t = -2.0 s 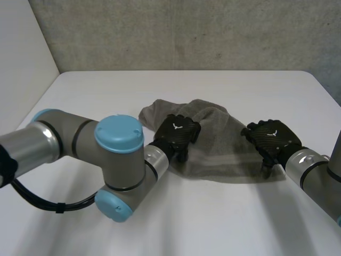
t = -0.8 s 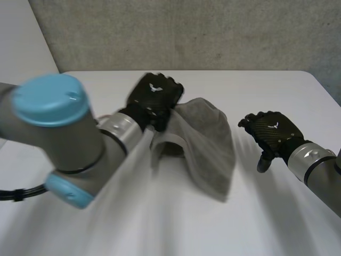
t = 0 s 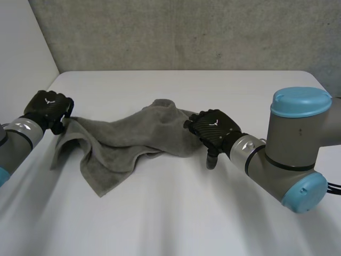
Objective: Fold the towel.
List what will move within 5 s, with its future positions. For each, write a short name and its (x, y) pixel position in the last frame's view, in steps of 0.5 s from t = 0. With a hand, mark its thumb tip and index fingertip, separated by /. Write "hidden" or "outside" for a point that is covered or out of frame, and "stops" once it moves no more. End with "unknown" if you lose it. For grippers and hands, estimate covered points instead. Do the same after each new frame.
gray towel: (127, 141) (127, 141) (127, 141) (126, 140) (140, 129) (189, 102) (184, 73) (166, 43) (164, 122) (166, 122) (169, 118)
left robot hand: (60, 131)/(67, 117) (89, 127)/(98, 100) (125, 168)/(134, 147) (134, 165)/(139, 148) (127, 141)/(132, 124) (107, 79)/(114, 60) (93, 42)/(100, 27) (81, 11)/(87, 3) (103, 145)/(110, 129) (96, 137)/(103, 122) (89, 127)/(96, 111)
right robot hand: (210, 166)/(186, 126) (209, 152)/(187, 115) (205, 151)/(182, 121) (201, 146)/(181, 122) (212, 124)/(197, 105) (264, 60)/(246, 36) (262, 45)/(246, 19) (246, 42)/(232, 15) (228, 160)/(215, 140) (243, 155)/(234, 133) (251, 147)/(241, 125)

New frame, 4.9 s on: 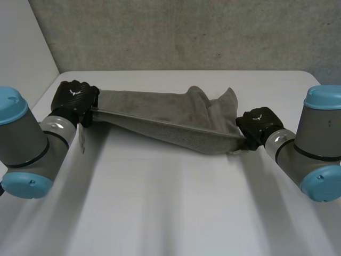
gray towel: (169, 118) (172, 121) (173, 117) (173, 96) (177, 42) (176, 114) (181, 121) (188, 148) (187, 148) (186, 149) (197, 150)
left robot hand: (88, 123)/(95, 107) (92, 144)/(99, 127) (90, 147)/(97, 130) (46, 52)/(54, 30) outside (90, 133)/(96, 118) (47, 117)/(58, 95) (91, 123)/(97, 110) (91, 131)/(99, 107) (91, 140)/(101, 103) (91, 144)/(103, 99)
right robot hand: (249, 147)/(239, 125) (260, 146)/(252, 125) (268, 135)/(264, 113) (319, 60)/(302, 35) outside (259, 131)/(245, 113) (317, 116)/(289, 89) (282, 138)/(266, 124) (283, 155)/(265, 130) (285, 172)/(264, 137) (296, 168)/(276, 130)

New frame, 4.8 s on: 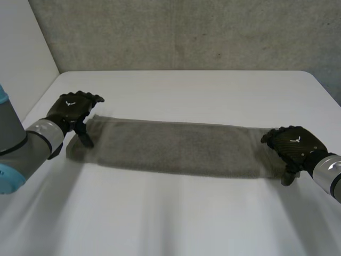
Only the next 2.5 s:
gray towel: (185, 149) (213, 152) (228, 154) (200, 152) (200, 152) (191, 153)
left robot hand: (91, 145)/(102, 100) (93, 143)/(104, 96) (97, 142)/(108, 93) (110, 142)/(124, 92) (122, 146)/(137, 96) (123, 145)/(138, 94)
right robot hand: (286, 182)/(263, 140) (310, 145)/(295, 115) (298, 127)/(286, 106) (184, 161)/(165, 133) (249, 177)/(231, 148) (228, 154)/(212, 128)

